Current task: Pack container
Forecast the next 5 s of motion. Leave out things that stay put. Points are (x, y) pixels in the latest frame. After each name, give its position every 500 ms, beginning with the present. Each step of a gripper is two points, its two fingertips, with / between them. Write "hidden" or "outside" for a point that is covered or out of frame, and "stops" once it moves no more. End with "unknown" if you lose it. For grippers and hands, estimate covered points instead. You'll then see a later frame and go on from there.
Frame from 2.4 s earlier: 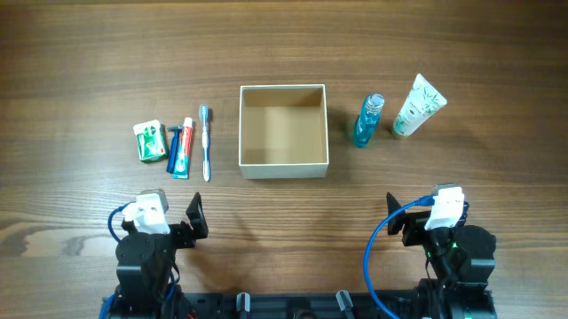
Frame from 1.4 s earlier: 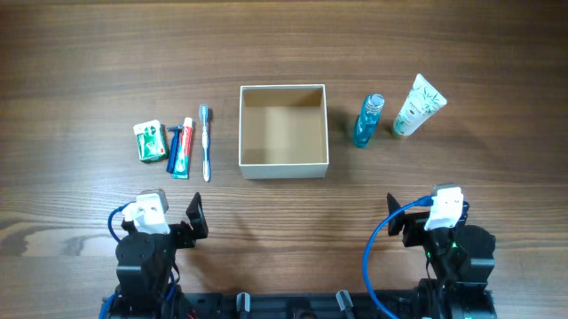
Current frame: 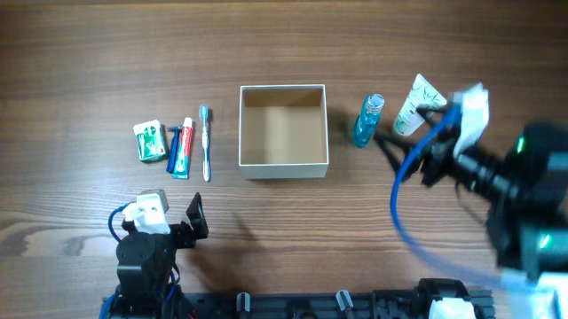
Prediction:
blue mouthwash bottle: (367, 121) (367, 121) (367, 121) (367, 121) (367, 121) (370, 118) (320, 107) (309, 106) stops
robot's right gripper: (379, 136)/(417, 111) (363, 101)/(406, 94) (351, 100)/(394, 107) (354, 108)/(388, 116) (362, 113)/(380, 117) (367, 115)/(382, 118) (313, 101)/(330, 101) (304, 99)/(319, 100) (293, 100)/(334, 101) (359, 60)/(412, 63) (421, 83)/(463, 89)

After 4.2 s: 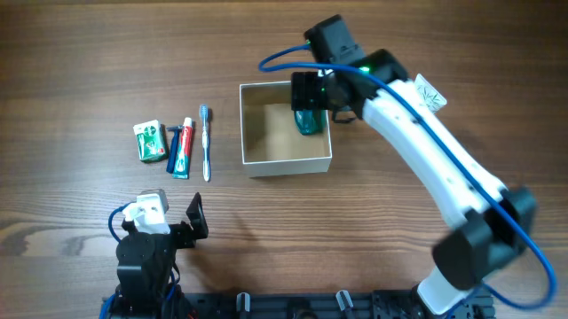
white open cardboard box: (286, 128) (286, 128) (286, 128) (286, 128) (286, 128) (286, 128) (286, 128) (286, 130) (289, 135) (291, 140) (291, 140)
white leaf-print lotion tube: (418, 106) (418, 106) (418, 106) (416, 102) (376, 108) (327, 125) (320, 116) (317, 115) (320, 119) (322, 126) (321, 144)
robot's right gripper: (297, 93)/(341, 93) (421, 55)/(473, 66) (414, 95)/(445, 100) (425, 98)/(426, 98) (386, 105)/(387, 105) (336, 102)/(337, 102) (329, 90)/(330, 90) (320, 82)/(321, 82) (320, 85)/(321, 85) (326, 99)/(326, 99) (323, 134)/(323, 134)

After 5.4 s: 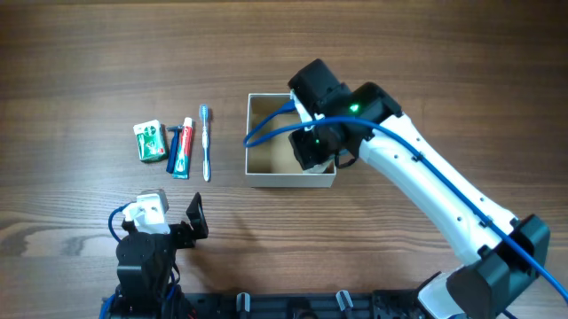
green soap packet: (150, 141) (150, 141) (150, 141) (150, 141) (150, 141) (150, 141) (149, 142) (146, 140) (159, 123) (207, 129) (256, 134)
robot's left gripper: (153, 201)/(198, 196) (153, 201)/(198, 196) (156, 202)/(200, 196) (148, 179)/(191, 165) (149, 126)/(192, 111) (133, 154)/(169, 136) (133, 148)/(161, 137) (138, 148)/(155, 143) (165, 109)/(186, 106) (268, 117)/(286, 118) (267, 126)/(296, 128)
robot's right gripper: (298, 157)/(320, 147) (330, 113)/(378, 107) (441, 74)/(484, 103) stops

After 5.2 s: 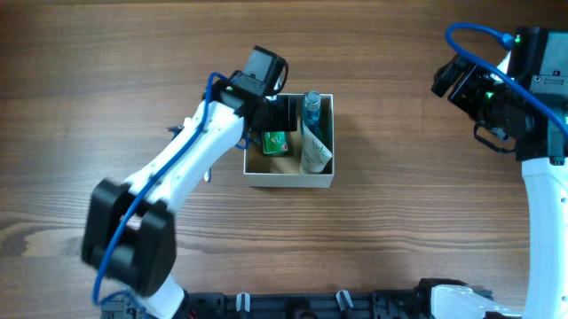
blue disposable razor: (173, 148) (173, 148) (173, 148) (173, 148) (173, 148) (179, 149) (223, 148) (267, 147) (293, 146) stops
red and teal toothpaste tube: (184, 149) (184, 149) (185, 149) (188, 149) (193, 150) (197, 151) (197, 151) (197, 151) (197, 152) (196, 154) (195, 157)
robot's left gripper: (266, 117)/(297, 119) (146, 124)/(189, 116) (147, 146)/(176, 141) (160, 147)/(186, 144) (170, 141)/(176, 141) (164, 136)/(165, 136) (263, 111)/(264, 111) (269, 129)/(289, 130) (160, 130)/(191, 116) (179, 150)/(202, 135) (186, 150)/(199, 142)

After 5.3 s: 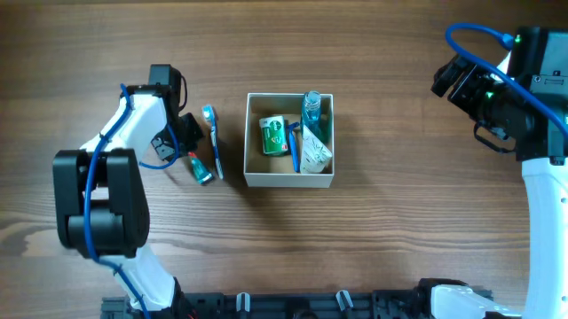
red and teal toothpaste tube: (194, 159) (231, 155) (267, 152) (294, 150) stops
blue and white toothbrush: (214, 142) (214, 142) (214, 142) (214, 142) (214, 142) (214, 142) (214, 142) (213, 142) (211, 144) (253, 133) (280, 136)
robot's left gripper: (188, 152)/(190, 151) (227, 120)/(230, 119) (270, 122)/(279, 122) (205, 105)/(236, 101) (200, 133)/(225, 126) (204, 132)/(226, 126) (206, 136)/(226, 131) (206, 136)/(223, 132) (210, 140)/(211, 140) (234, 109)/(235, 109) (277, 118)/(277, 118)

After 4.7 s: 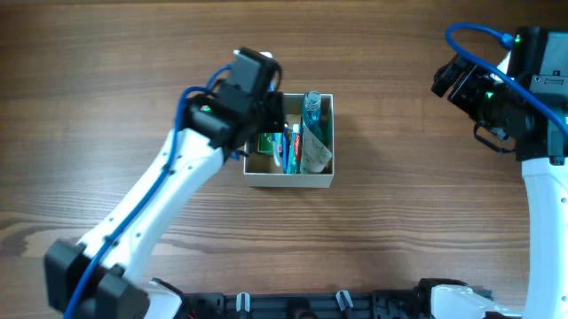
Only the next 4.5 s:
blue and white toothbrush: (274, 127) (279, 141) (274, 150) (269, 151) stops
robot's left gripper: (271, 107)/(272, 107) (273, 128)/(274, 128) (262, 137)/(278, 134) (168, 129)/(225, 117) (115, 152)/(179, 138) (84, 134)/(152, 122) (120, 179)/(175, 174) (146, 201)/(192, 198) stops

